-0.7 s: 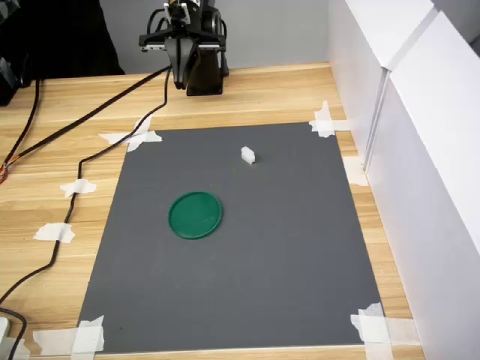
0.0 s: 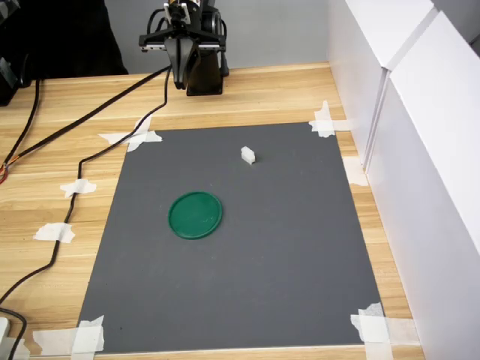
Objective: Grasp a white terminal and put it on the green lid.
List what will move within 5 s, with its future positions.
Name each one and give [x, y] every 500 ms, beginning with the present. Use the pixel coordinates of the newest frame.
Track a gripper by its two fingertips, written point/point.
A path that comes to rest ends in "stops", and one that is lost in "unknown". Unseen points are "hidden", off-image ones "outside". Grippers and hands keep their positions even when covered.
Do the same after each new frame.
gripper: [183, 90]/[183, 90] [183, 90]/[183, 90] [183, 90]/[183, 90] [179, 75]/[179, 75] [170, 65]/[170, 65] [178, 70]/[178, 70] [188, 90]/[188, 90] [214, 106]/[181, 116] [249, 109]/[207, 122] [264, 132]/[225, 145] [264, 143]/[226, 156]

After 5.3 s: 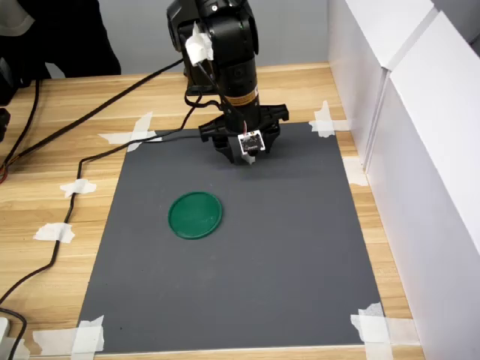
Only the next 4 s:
white terminal: [248, 155] [248, 155] [248, 155] [249, 155] [223, 171] [189, 195] [190, 205] stops
gripper: [268, 147]/[229, 157] [269, 151]/[232, 161] [267, 152]/[232, 161] [253, 155]/[245, 158] [231, 169]/[225, 171] [195, 196]/[189, 198] [206, 199]/[176, 210] [174, 145]/[161, 146] [178, 99]/[177, 99]

